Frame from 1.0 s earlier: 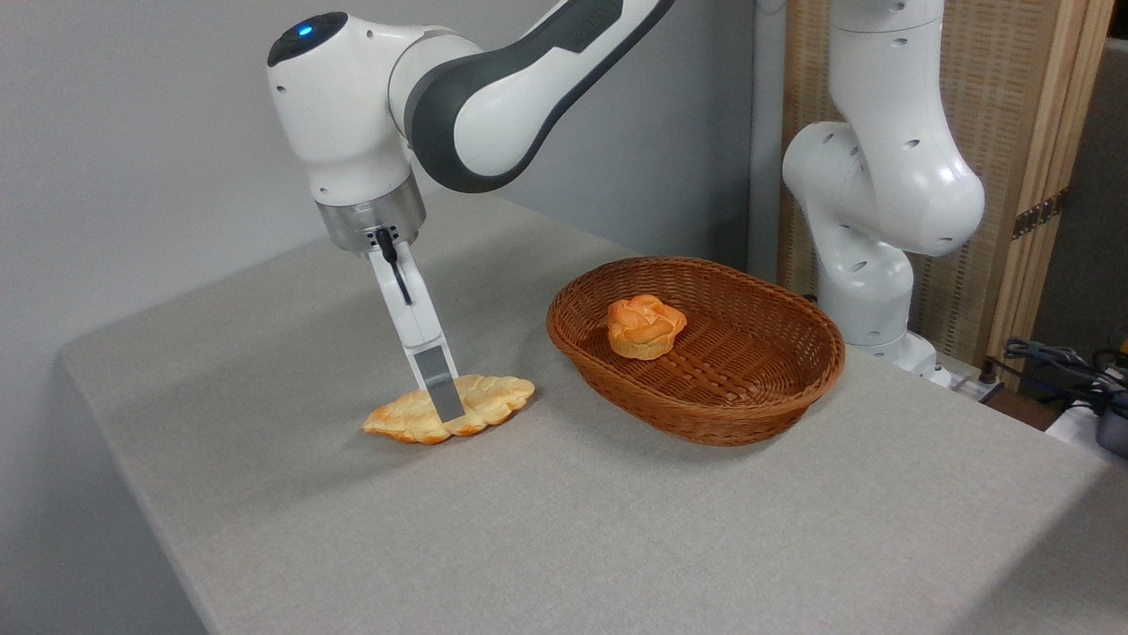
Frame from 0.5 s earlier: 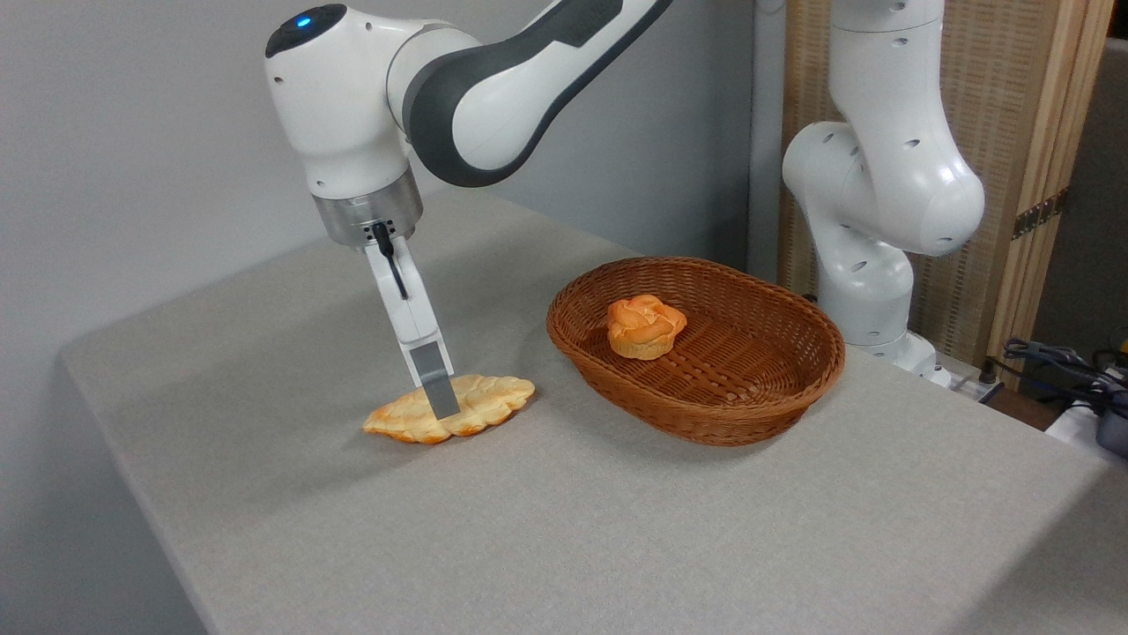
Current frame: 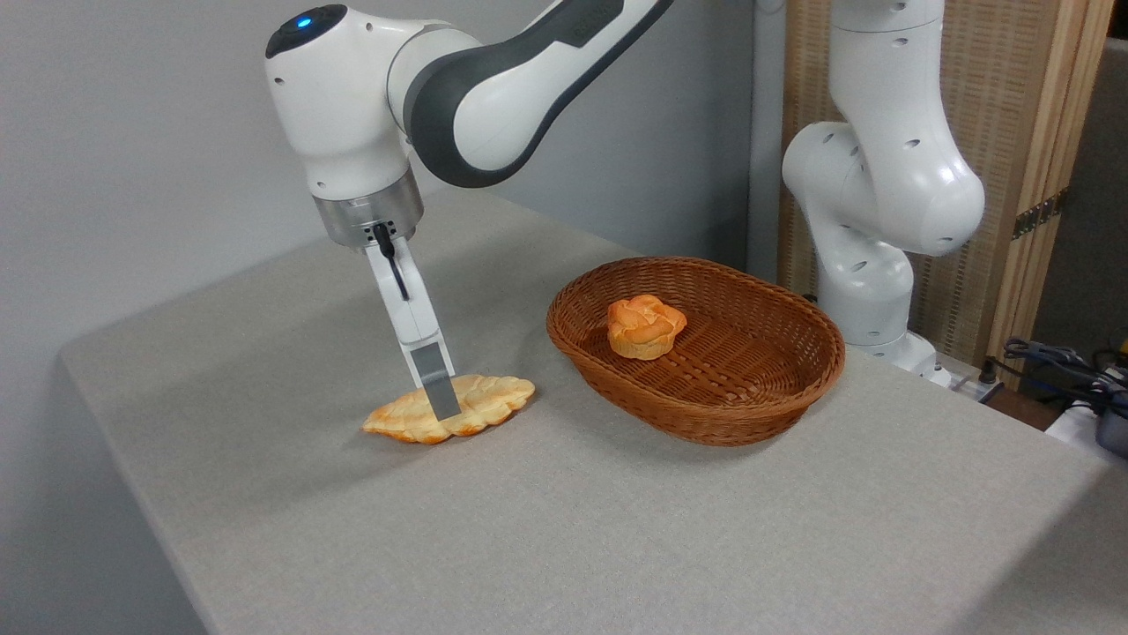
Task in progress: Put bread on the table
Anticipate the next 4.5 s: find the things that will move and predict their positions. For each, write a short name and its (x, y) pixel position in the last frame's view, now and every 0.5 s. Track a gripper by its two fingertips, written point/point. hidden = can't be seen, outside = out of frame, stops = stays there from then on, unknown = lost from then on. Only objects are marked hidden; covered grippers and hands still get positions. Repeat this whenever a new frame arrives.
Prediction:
round orange bread roll: (645, 326) (645, 326) (645, 326) (645, 326) (644, 325) (644, 327) (618, 334) (573, 344) (543, 385) (523, 446)
robot gripper: (448, 415)/(444, 392) (467, 393)/(462, 372) (578, 316)/(567, 300) (652, 317)/(640, 302) (653, 339)/(641, 317) (649, 343)/(641, 324) (619, 345)/(615, 329) (576, 353)/(571, 337) (551, 391)/(545, 373) (538, 449)/(531, 428)

